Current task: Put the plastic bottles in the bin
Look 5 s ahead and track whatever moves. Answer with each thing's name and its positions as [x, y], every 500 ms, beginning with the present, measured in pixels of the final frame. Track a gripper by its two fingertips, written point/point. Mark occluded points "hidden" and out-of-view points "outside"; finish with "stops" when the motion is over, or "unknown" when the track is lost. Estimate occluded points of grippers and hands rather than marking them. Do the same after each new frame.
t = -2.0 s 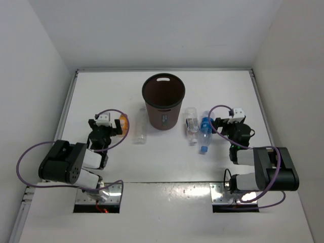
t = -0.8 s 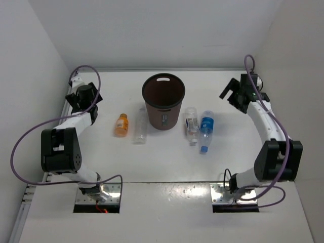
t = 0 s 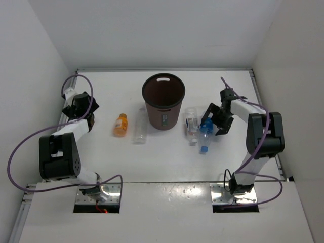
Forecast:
blue-labelled plastic bottle: [206, 131] [208, 134] [219, 87] [201, 65] [173, 68] [166, 83] [162, 95] [164, 98] stops
clear bottle with printed label: [192, 126] [192, 126] [192, 126] [192, 126] [192, 126] [192, 126] [192, 126] [192, 126] [192, 126] [197, 120] [211, 100]
robot's left gripper: [77, 115]/[90, 104] [78, 115]/[91, 104] [79, 119]/[91, 108] [85, 115]/[98, 105] [86, 116]/[98, 105] [89, 118]/[101, 107] [90, 117]/[103, 107] [92, 121]/[104, 111] stops
robot's right gripper: [201, 125]/[215, 134] [202, 132]/[211, 137] [214, 83]/[223, 90] [196, 60]/[207, 64] [163, 69]/[174, 70] [158, 72]/[178, 72] [200, 61]/[221, 70] [189, 119]/[205, 126] [184, 123]/[199, 131] [189, 126]/[200, 132] [202, 105]/[214, 112]

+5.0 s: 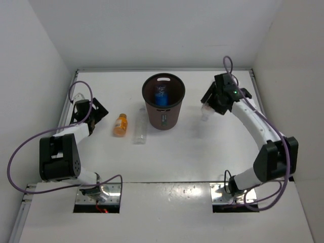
blue-labelled plastic bottle: [161, 99] [164, 99] [164, 99] [164, 99] [160, 98] [156, 97] stops
clear bottle with printed label: [212, 100] [199, 62] [160, 78] [159, 81] [167, 96] [169, 98] stops
small orange bottle: [120, 126] [120, 126] [120, 126] [120, 126] [120, 126] [120, 126] [120, 126] [120, 125] [118, 116] [115, 73] [148, 72]
robot's left gripper: [93, 120]/[105, 111] [93, 120]/[105, 110] [94, 121]/[106, 111] [95, 120]/[107, 110] [98, 118]/[110, 109] [102, 116]/[115, 109] [110, 117]/[123, 113] [115, 128]/[128, 124] [115, 125]/[124, 121] [109, 71]/[118, 65] [160, 64]/[170, 63]
robot's right gripper: [203, 102]/[215, 109] [188, 65]/[201, 70] [153, 85]/[167, 84] [153, 86]/[167, 85] [161, 78]/[182, 78] [165, 81]/[186, 81] [166, 87]/[187, 88] [173, 89]/[194, 91] [178, 91]/[198, 94] [182, 87]/[202, 93] [185, 89]/[205, 95]

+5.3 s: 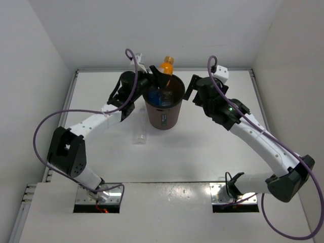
blue-labelled plastic bottle: [155, 97] [151, 98] [148, 98] [148, 98] [148, 98] [148, 98] [148, 98] [148, 98] [148, 98] [146, 98] [144, 99]
clear bottle with printed label: [167, 99] [163, 99] [160, 99] [160, 99] [160, 99] [160, 99] [160, 99] [160, 99] [160, 99] [160, 99] hidden
small orange bottle: [165, 71] [162, 88] [162, 105] [162, 105] [162, 105] [162, 105] [162, 105] [162, 105] [162, 105] [161, 105] [159, 105]
clear unlabelled bottle: [141, 126] [136, 126] [126, 128] [123, 129] [127, 129] [126, 129] [124, 112] [126, 71] [140, 58] [158, 83] [156, 88]
brown bin: [164, 101] [160, 101] [158, 101] [158, 101] [158, 101] [158, 101] [158, 101] [158, 101] [158, 101] [157, 101] [154, 101]
robot's left gripper: [161, 76]/[171, 76] [154, 86]/[169, 85] [151, 54]/[167, 52] [104, 71]/[120, 62] [117, 111]/[132, 109] [119, 120]/[135, 120] [121, 118]/[131, 119] [116, 49]/[127, 47] [138, 42]/[148, 40] [150, 80]/[162, 79] [149, 56]/[164, 56]
robot's right gripper: [188, 91]/[208, 97] [192, 90]/[211, 97] [195, 92]/[214, 99] [195, 93]/[215, 100] [197, 94]/[216, 101] [192, 99]/[211, 106] [194, 98]/[213, 105] [198, 99]/[216, 107] [199, 101]/[217, 109] stops

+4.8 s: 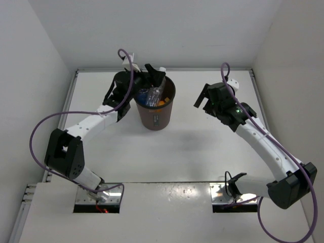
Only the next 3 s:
robot's left gripper: [150, 73]/[165, 72] [125, 41]/[144, 35] [99, 103]/[116, 97] [97, 112]/[113, 105] [101, 112]/[117, 105] [102, 112]/[119, 105] [100, 114]/[117, 109]
robot's right gripper: [198, 102]/[216, 110] [198, 101]/[215, 110] [205, 99]/[223, 108] [204, 103]/[222, 112] [201, 102]/[218, 110] stops

